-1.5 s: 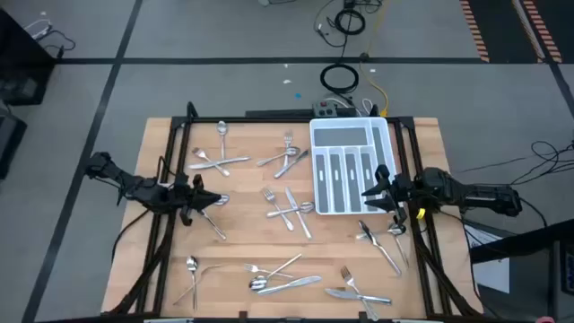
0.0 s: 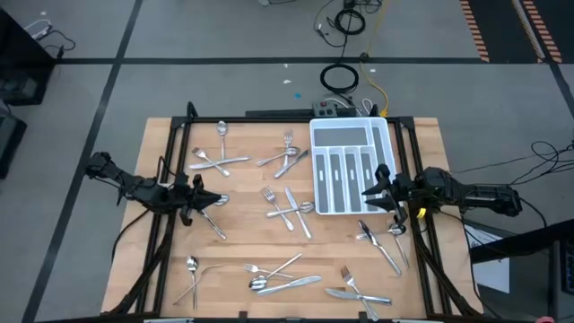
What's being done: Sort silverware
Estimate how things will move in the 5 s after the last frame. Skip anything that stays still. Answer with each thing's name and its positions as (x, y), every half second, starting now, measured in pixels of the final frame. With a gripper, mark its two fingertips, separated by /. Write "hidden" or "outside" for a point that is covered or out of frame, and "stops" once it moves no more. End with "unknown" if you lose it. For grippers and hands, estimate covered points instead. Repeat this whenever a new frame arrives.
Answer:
robot's left gripper: (221, 198)/(221, 199) (221, 198)/(221, 199) (221, 198)/(221, 199) (221, 188)/(220, 188) (213, 174)/(213, 175) (158, 136)/(158, 136) (188, 135)/(188, 136) (182, 123)/(182, 124) stops
robot's right gripper: (365, 201)/(363, 194) (364, 175)/(364, 170) (364, 175)/(363, 170) (368, 169)/(366, 166) (384, 158)/(382, 153) (392, 148)/(392, 141) (387, 220)/(388, 215) (388, 238)/(395, 233) (377, 248)/(389, 239) (378, 249)/(388, 241) (383, 251)/(385, 249)

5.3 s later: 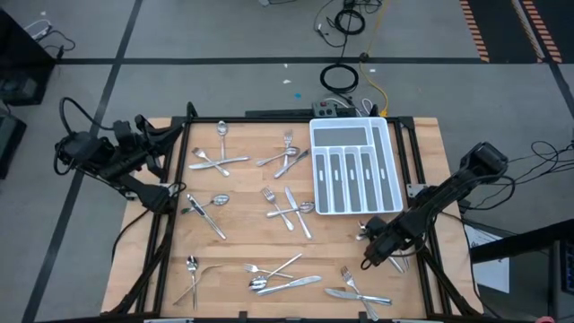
silver table knife: (381, 247) (374, 253) (356, 223) (370, 194) (377, 168) (370, 178) (370, 183) stops
robot's right gripper: (383, 252)/(383, 252) (372, 255)/(372, 255) (355, 221)/(355, 221) (377, 182)/(377, 182) (376, 172)/(376, 172) (371, 181)/(371, 181) (369, 185)/(370, 185) (364, 184)/(371, 182) (333, 186)/(336, 180) (332, 230)/(333, 223) (290, 203)/(292, 195)

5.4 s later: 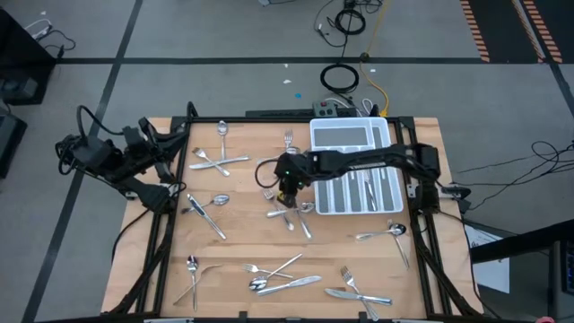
silver spoon: (292, 210) (292, 210) (292, 210) (292, 210) (292, 210) (292, 209) (292, 209) (287, 200) (300, 187) (312, 182) (320, 180)
robot's right gripper: (279, 191)/(282, 185) (273, 195)/(279, 185) (293, 206)/(297, 196) (290, 213)/(290, 202) (287, 215)/(286, 203) (292, 215)/(291, 207) (292, 211)/(292, 210) (283, 201)/(283, 201) (326, 169)/(326, 169) (331, 166)/(331, 166) (331, 174)/(331, 174)

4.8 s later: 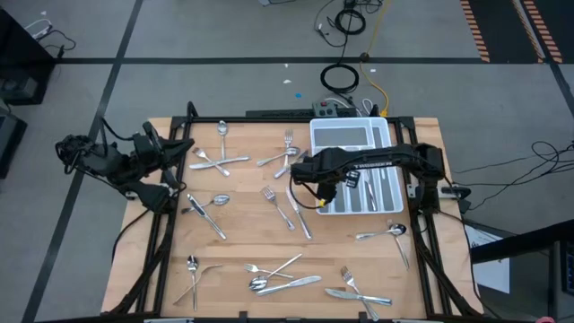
robot's left gripper: (197, 141)/(197, 142) (196, 140)/(197, 141) (195, 138)/(196, 139) (194, 136)/(195, 137) (194, 136)/(194, 137) (194, 136)/(194, 137) (192, 134)/(193, 135) (191, 132)/(192, 133) stops
robot's right gripper: (332, 171)/(332, 171) (326, 176)/(326, 176) (326, 187)/(326, 187) (323, 189)/(323, 189) (324, 184)/(322, 183) (322, 174)/(317, 170) (284, 130)/(286, 123) (284, 124)/(289, 118) (293, 134)/(295, 126) stops

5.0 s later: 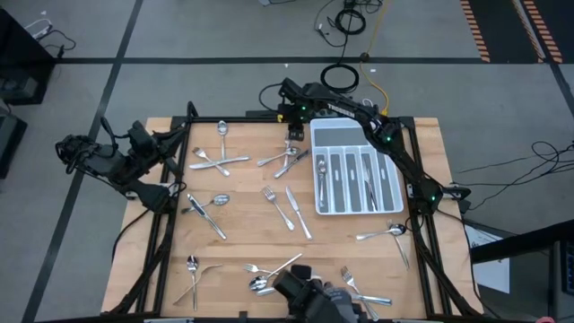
silver fork: (287, 149) (287, 149) (288, 149) (283, 146) (280, 135) (300, 124) (318, 118) (321, 133) (343, 149) (347, 168) (348, 165)
silver spoon: (280, 156) (280, 156) (280, 156) (270, 158) (263, 164) stops
robot's right gripper: (291, 130)/(292, 123) (290, 131)/(290, 124) (291, 130)/(291, 129) (297, 126)/(297, 126) (298, 115)/(298, 115) (308, 107)/(308, 107) (330, 110)/(330, 110) (329, 117)/(329, 117) (355, 133)/(355, 133) (359, 155)/(359, 155) (352, 160)/(352, 160)

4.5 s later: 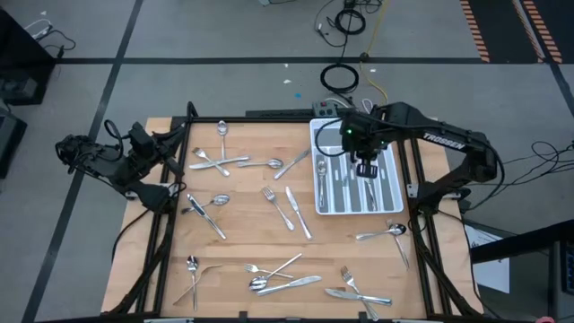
silver fork: (347, 168) (348, 165) (350, 162) (352, 177) (353, 180) stops
robot's right gripper: (359, 155)/(359, 155) (352, 160)/(352, 160) (367, 158)/(372, 152) (364, 177)/(371, 172) (367, 178)/(374, 173) (367, 177)/(374, 173) (370, 175)/(370, 175) (370, 172)/(370, 172) (368, 150)/(368, 150) (356, 170)/(356, 170) (356, 169)/(356, 169)

